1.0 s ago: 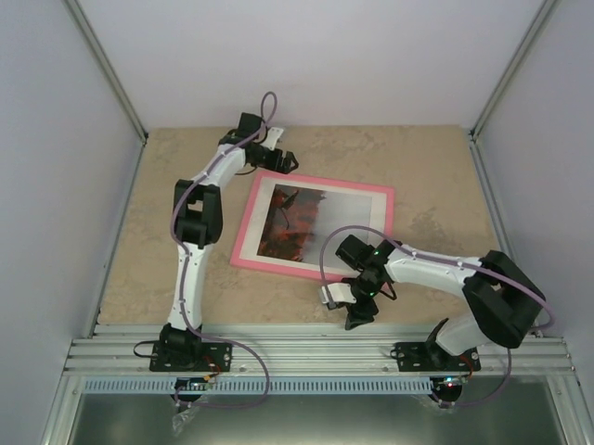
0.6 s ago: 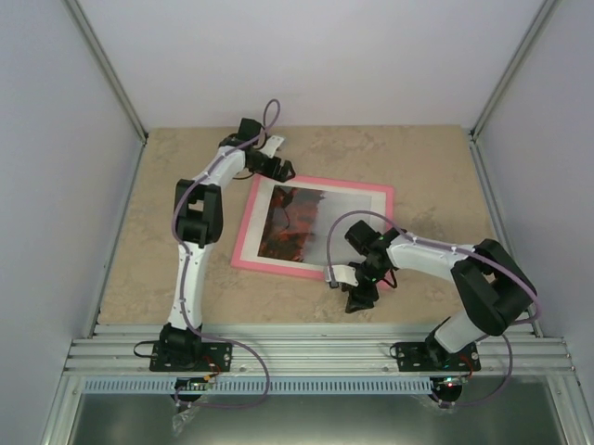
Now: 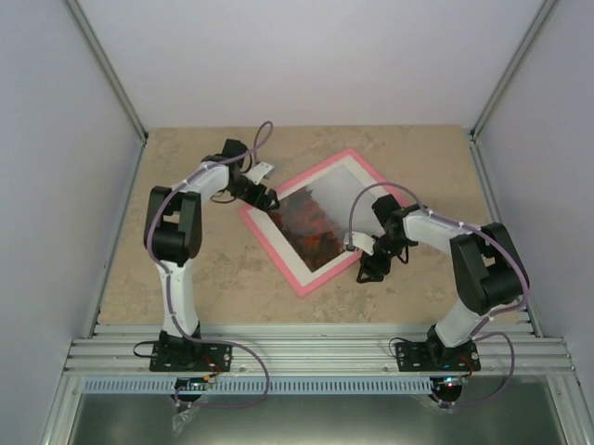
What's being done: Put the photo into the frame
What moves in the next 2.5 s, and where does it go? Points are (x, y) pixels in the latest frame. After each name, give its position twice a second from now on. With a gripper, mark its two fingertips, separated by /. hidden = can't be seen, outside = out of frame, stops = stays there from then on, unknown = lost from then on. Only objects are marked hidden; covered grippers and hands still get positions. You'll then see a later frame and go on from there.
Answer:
pink picture frame with photo: (327, 219) (311, 211) (307, 220) (306, 222) (306, 218) (306, 216)
robot's left gripper: (260, 197)/(279, 207) (249, 229)/(266, 242) (247, 251)/(263, 264) (247, 261)/(265, 276) (247, 213)/(268, 233) (202, 168)/(232, 178)
robot's right gripper: (359, 281)/(362, 263) (357, 261)/(364, 246) (357, 261)/(364, 246) (357, 261)/(365, 246) (360, 237)/(370, 215) (384, 190)/(399, 166)

